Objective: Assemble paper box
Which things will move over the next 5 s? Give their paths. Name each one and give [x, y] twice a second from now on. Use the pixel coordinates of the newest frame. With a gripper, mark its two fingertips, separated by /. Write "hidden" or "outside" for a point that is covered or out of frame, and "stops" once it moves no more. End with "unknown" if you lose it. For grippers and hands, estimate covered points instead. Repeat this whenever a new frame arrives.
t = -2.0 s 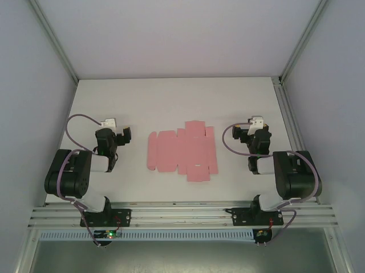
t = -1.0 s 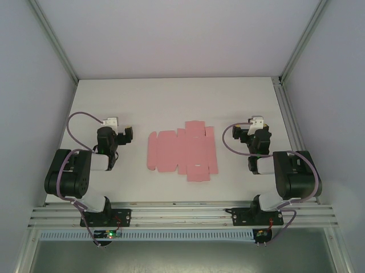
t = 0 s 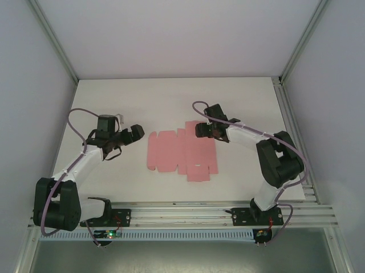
pink paper box blank: [183, 151] [183, 151] [184, 150] [185, 149] [186, 147] [185, 144] [184, 140] [182, 138] [170, 130] [165, 121] [179, 125]
robot's left gripper: [126, 138]/[142, 131] [134, 147]/[149, 140] [141, 152]/[156, 144] [146, 165]/[155, 157] [153, 165]/[158, 158] [156, 158]/[156, 158] [151, 143]/[152, 143] [153, 141]/[153, 140] [152, 138]/[152, 138] [154, 127]/[154, 127] [161, 131]/[161, 131]
robot's right gripper: [199, 130]/[212, 130] [200, 131]/[211, 132] [202, 129]/[213, 131] [202, 129]/[213, 131] [202, 130]/[213, 131] [202, 130]/[213, 131] [201, 132]/[216, 136] [205, 138]/[218, 141] [205, 138]/[217, 140] [203, 136]/[213, 141] [202, 144]/[209, 158]

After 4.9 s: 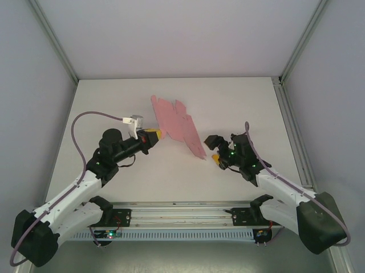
pink paper box blank: [179, 125] [180, 126] [176, 132] [176, 131] [175, 132] [174, 132] [173, 133] [171, 132] [175, 131] [181, 143] [183, 151]
robot's left gripper: [160, 131]/[160, 131] [163, 133]/[163, 133] [164, 137]/[164, 137] [164, 141]/[164, 141] [152, 146]/[160, 149] [130, 124]/[148, 122] [138, 118]/[151, 123] [136, 115]/[146, 121] [141, 118]/[141, 118] [156, 125]/[156, 125] [157, 131]/[157, 131]
robot's right gripper: [204, 142]/[212, 155] [197, 145]/[203, 158] [198, 137]/[200, 145] [196, 140]/[199, 147] [201, 133]/[202, 133] [201, 117]/[201, 117] [190, 122]/[190, 121] [189, 123]/[190, 123] [196, 120]/[200, 115] [201, 125]/[212, 106] [191, 128]/[194, 113]

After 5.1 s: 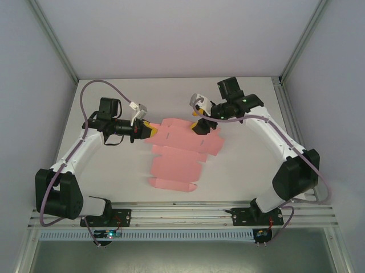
pink paper box blank: [183, 152] [182, 152] [183, 156] [181, 152] [179, 152] [168, 139] [172, 129] [175, 137] [177, 136] [174, 133] [174, 132]
robot's left gripper: [157, 130]/[157, 131] [157, 128]/[157, 128] [143, 116]/[156, 122] [151, 115]/[165, 119] [159, 115]/[175, 121] [156, 109]/[175, 110] [123, 111]/[143, 107] [125, 121]/[144, 116] [138, 126]/[150, 121] [148, 125]/[158, 121] [149, 115]/[159, 112]
robot's right gripper: [191, 128]/[193, 115] [192, 127]/[192, 126] [191, 132]/[191, 132] [191, 125]/[191, 125] [190, 127]/[190, 127] [187, 122]/[187, 122] [193, 118]/[193, 118] [191, 121]/[191, 120] [190, 119]/[190, 119] [193, 119]/[193, 119] [193, 119]/[194, 119]

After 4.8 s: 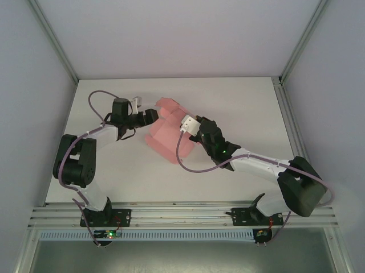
pink paper box blank: [173, 130] [174, 135] [173, 134] [174, 137] [176, 138] [177, 138] [179, 143] [181, 151] [183, 154] [187, 153] [190, 153]
robot's left gripper: [150, 118]/[159, 114] [142, 118]/[154, 116] [157, 112]/[166, 110] [164, 116]/[169, 115] [164, 124]/[169, 124] [167, 121]/[169, 121] [178, 129]/[179, 130] [179, 133]/[181, 135] [154, 124]/[173, 130] [122, 124]/[140, 117] [147, 125]/[160, 122]
robot's right gripper: [193, 118]/[193, 118] [196, 120]/[196, 120] [192, 122]/[193, 122] [194, 123]/[194, 123] [198, 121]/[198, 121] [198, 123]/[198, 123] [198, 123]/[198, 123] [198, 130]/[198, 129] [198, 129]/[198, 129] [192, 134]/[192, 134] [192, 132]/[192, 132]

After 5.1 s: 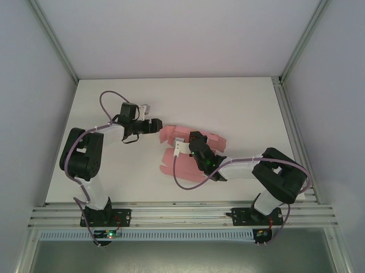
pink paper box blank: [190, 153] [192, 156] [191, 159] [188, 162] [186, 163] [185, 164] [185, 162] [186, 159] [185, 154] [181, 143] [180, 135]
robot's left gripper: [152, 126]/[163, 124] [168, 135]/[174, 137] [167, 144]/[174, 147] [166, 144]/[173, 147] [169, 148]/[174, 151] [171, 143]/[176, 146] [173, 138]/[176, 140] [175, 137]/[176, 137] [167, 133]/[168, 134] [165, 120]/[166, 120] [166, 121]/[167, 121]
robot's right gripper: [192, 132]/[192, 132] [193, 133]/[193, 133] [192, 136]/[192, 136] [190, 143]/[190, 143] [187, 146]/[187, 146] [186, 147]/[186, 146] [186, 145]/[186, 145] [186, 144]/[186, 143] [184, 149]/[191, 132] [201, 120]/[223, 106] [191, 126]/[210, 113]

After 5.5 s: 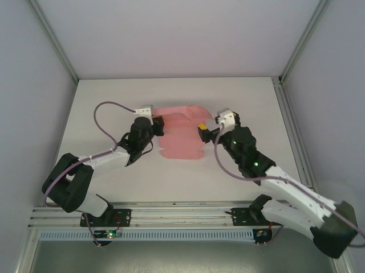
pink paper box blank: [181, 130] [180, 125] [181, 129] [182, 128] [181, 130] [180, 134] [180, 136] [181, 135] [187, 127] [186, 124] [181, 127]
robot's left gripper: [160, 117]/[161, 117] [162, 112]/[163, 112] [167, 117]/[168, 117] [166, 117]/[167, 117] [168, 119]/[168, 119] [169, 120]/[170, 120] [168, 121]/[169, 120] [166, 122]/[166, 122] [166, 121]/[167, 121] [164, 118]/[165, 118] [162, 120]/[163, 120]
robot's right gripper: [202, 123]/[223, 114] [217, 122]/[235, 122] [193, 120]/[207, 114] [187, 120]/[204, 112] [221, 116]/[241, 111] [207, 112]/[217, 108] [181, 129]/[188, 121] [182, 119]/[187, 114] [192, 104]/[192, 104] [192, 97]/[192, 97] [177, 114]/[191, 102]

